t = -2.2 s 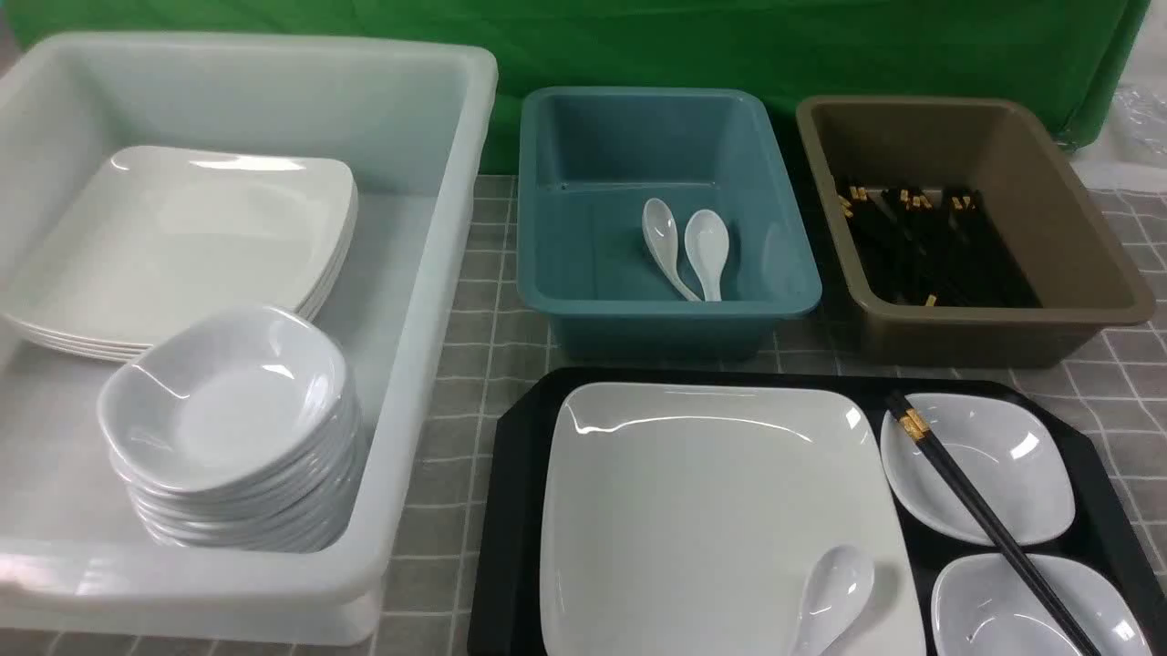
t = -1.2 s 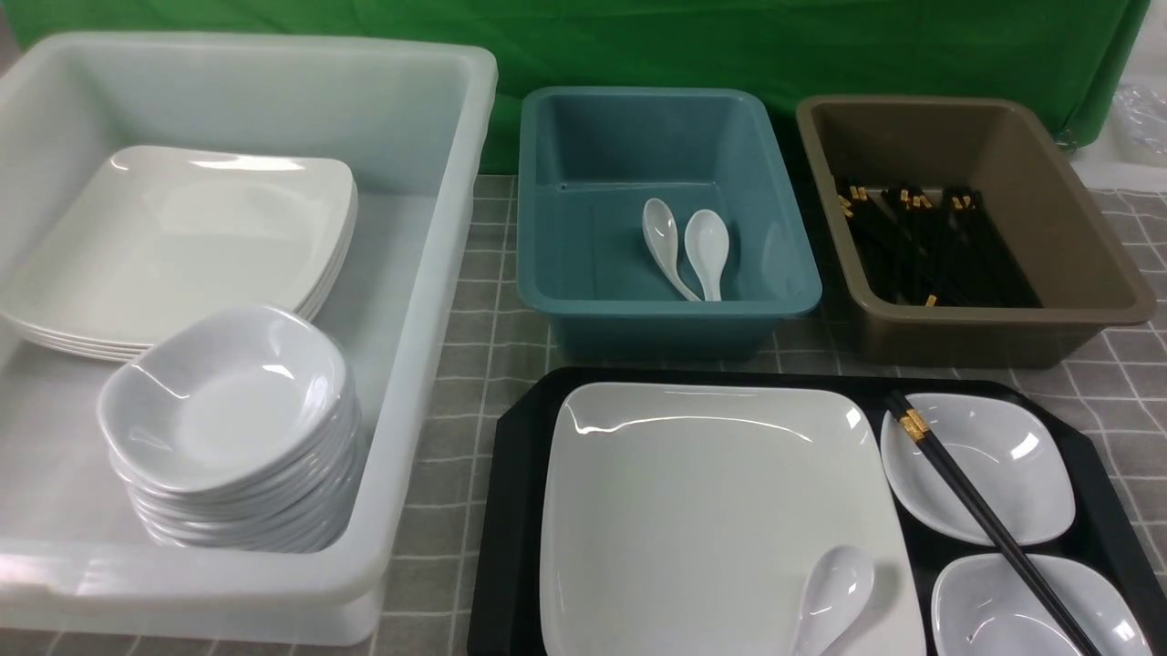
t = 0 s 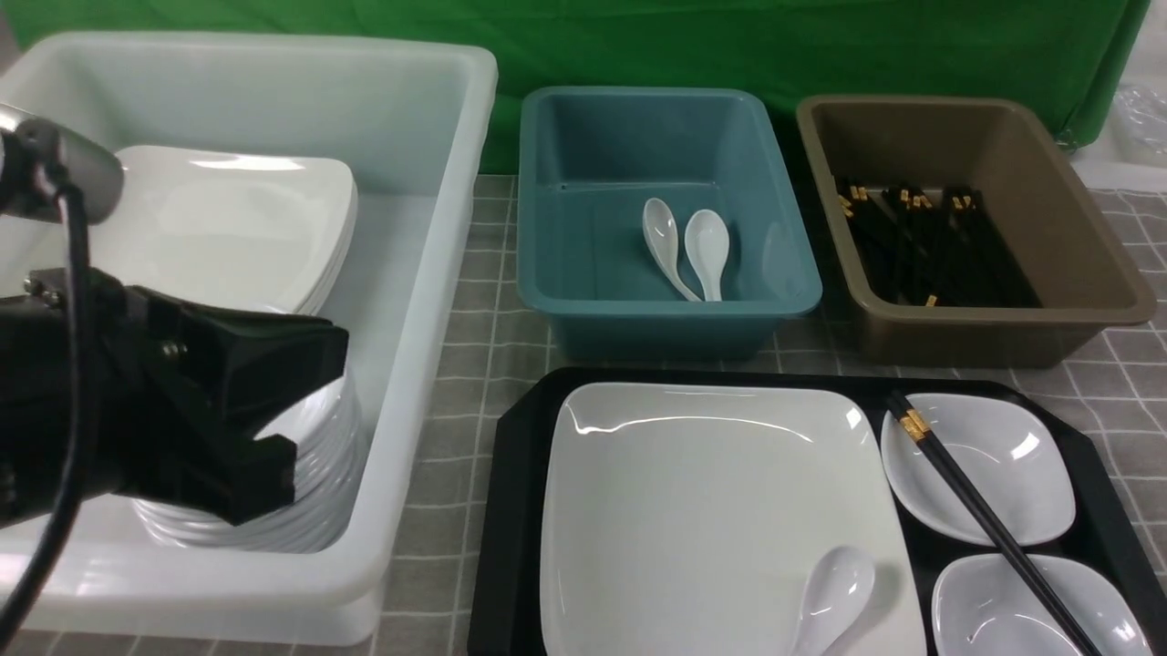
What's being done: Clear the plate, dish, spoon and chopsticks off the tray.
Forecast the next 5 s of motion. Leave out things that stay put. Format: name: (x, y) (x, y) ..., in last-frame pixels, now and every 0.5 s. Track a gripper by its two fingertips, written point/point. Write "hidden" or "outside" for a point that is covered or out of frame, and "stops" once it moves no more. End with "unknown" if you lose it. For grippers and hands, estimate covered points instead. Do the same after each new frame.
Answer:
black chopsticks with gold bands: (996, 527) (996, 527) (996, 527) (996, 527) (994, 514) (990, 481) (964, 210) (945, 204) (934, 241) stops
robot's left gripper: (321, 349)/(322, 350) (365, 363)/(367, 364) (259, 385)/(261, 387) (246, 397)/(247, 399) (251, 401)/(252, 403) (223, 306)/(225, 308) (163, 172)/(165, 174) (166, 179)/(169, 181) (216, 307)/(218, 309) (228, 337)/(230, 339) (231, 339)/(233, 341)
robot's right gripper: outside outside (974, 438)/(1027, 419) (921, 436)/(971, 423) (926, 450)/(943, 444) (918, 373)/(934, 369) (969, 40)/(983, 45) (968, 65)/(1017, 74) (1109, 3)/outside (964, 594)/(1019, 559) outside/(946, 617)

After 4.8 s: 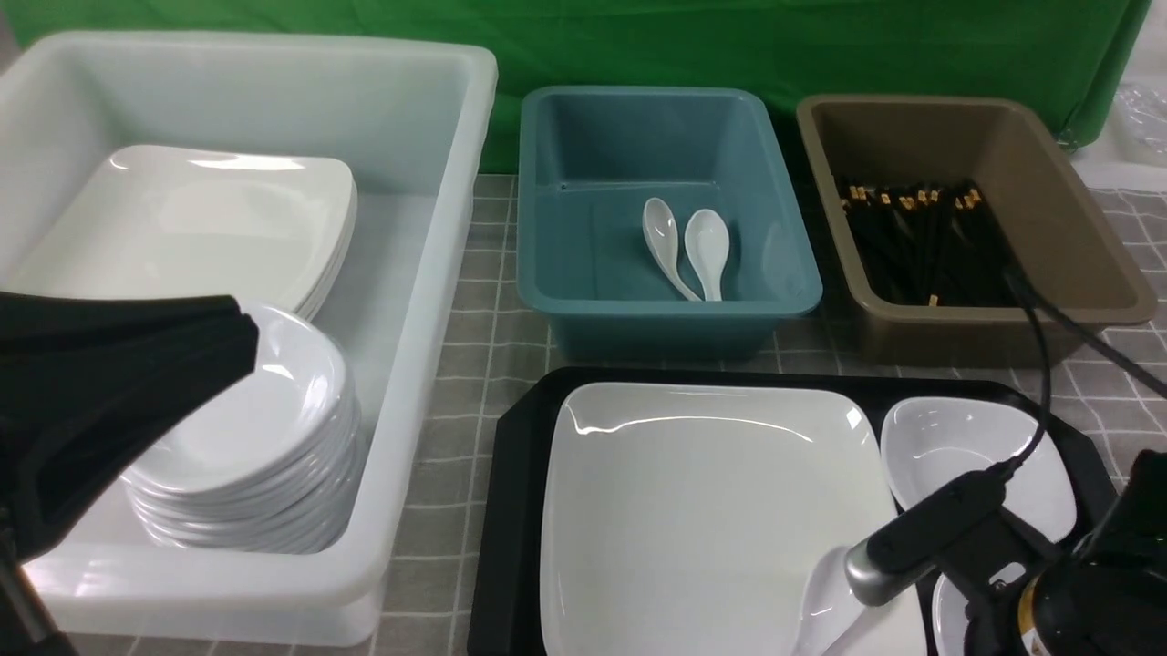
small white dish: (1038, 618) (1038, 618) (1018, 558) hidden hidden (217, 392) stops
small white dish: (977, 472) (973, 461) (972, 459) hidden (972, 459) (972, 459) (972, 459) (972, 459) (973, 455) (968, 429) hidden
robot's left gripper: (230, 337)/(231, 340) (237, 347)/(238, 349) (184, 363)/(186, 366) outside outside outside outside outside outside outside outside
robot's right gripper: outside/(957, 620) (903, 654)/(933, 629) (908, 510)/(918, 504) (163, 278)/(173, 264) (133, 401)/(184, 290) (551, 322)/(592, 252) (884, 502)/(928, 444) (906, 501)/(940, 448) (898, 483)/(909, 460) (914, 458)/(919, 450) (319, 329)/(325, 315)

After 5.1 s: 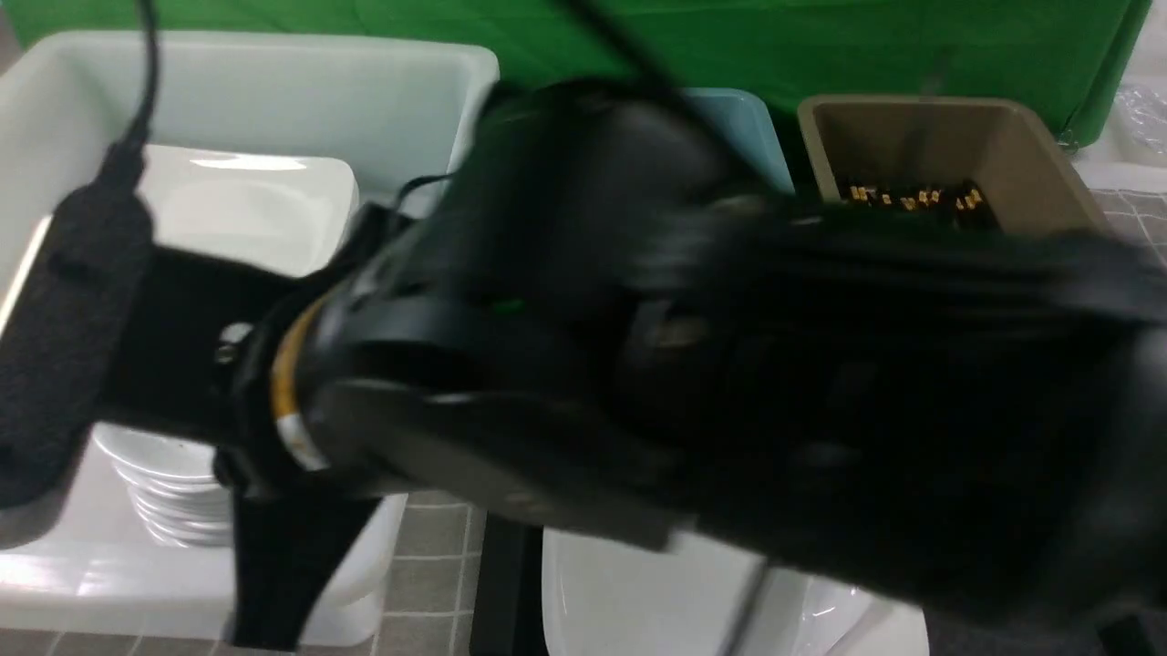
white soup spoon: (831, 605) hidden (831, 605) (831, 605) hidden hidden (792, 478) (702, 278) (625, 254) (609, 250) (609, 250)
robot's left gripper: outside outside outside (389, 503)/(391, 504) (773, 636)/(776, 640) (782, 632)/outside (792, 621)/(809, 642) (699, 110)/(718, 121) (622, 89)/(677, 118) (617, 554)/(618, 558) (617, 639)/outside
robot's right gripper: (222, 344)/(227, 330) (125, 388)/(143, 324) (387, 214)/(420, 143) (1055, 393)/(1077, 376) outside outside outside outside outside stops

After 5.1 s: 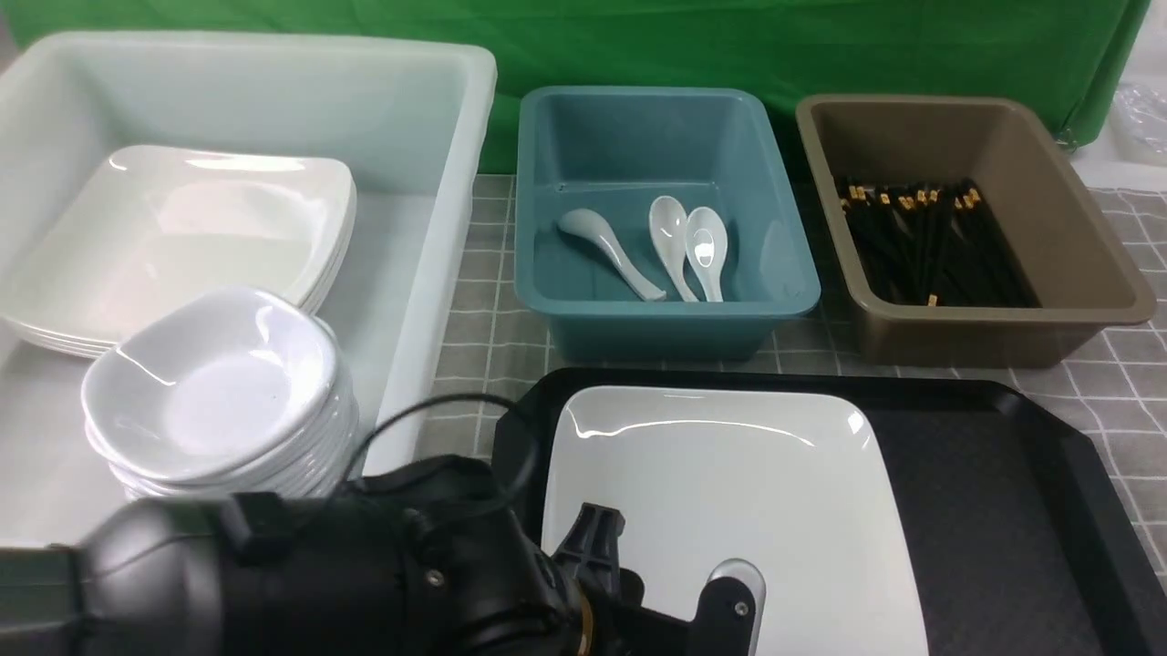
large white square plate: (726, 530) (724, 526) (722, 521) (811, 525) (527, 166) (148, 113) (146, 219) (167, 229) (177, 235) stops
robot's left gripper: (616, 641)/outside (608, 637)/outside outside (660, 619)/(660, 628) (383, 126)/(386, 134) (165, 197)/(168, 201) (197, 221)/(207, 235) (166, 167)/(227, 248) outside outside outside/(2, 418)

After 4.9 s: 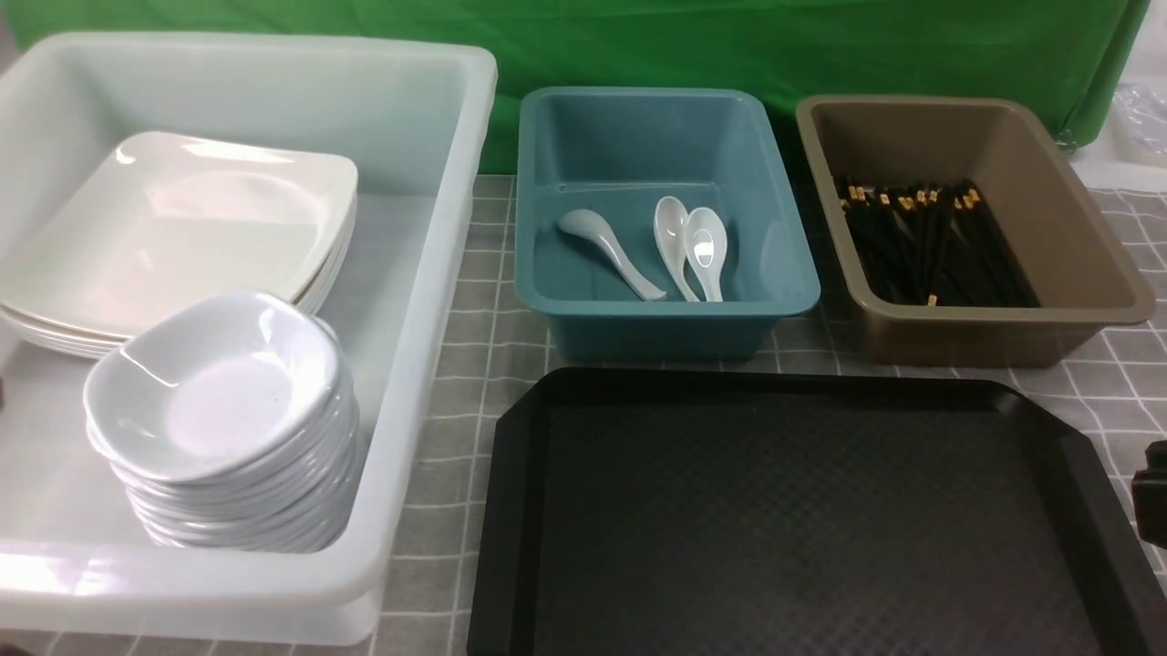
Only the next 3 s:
robot's left gripper: outside (38, 459)/(41, 460) (38, 459)/(41, 460) (37, 459)/(39, 461) (36, 459)/(39, 461) outside outside

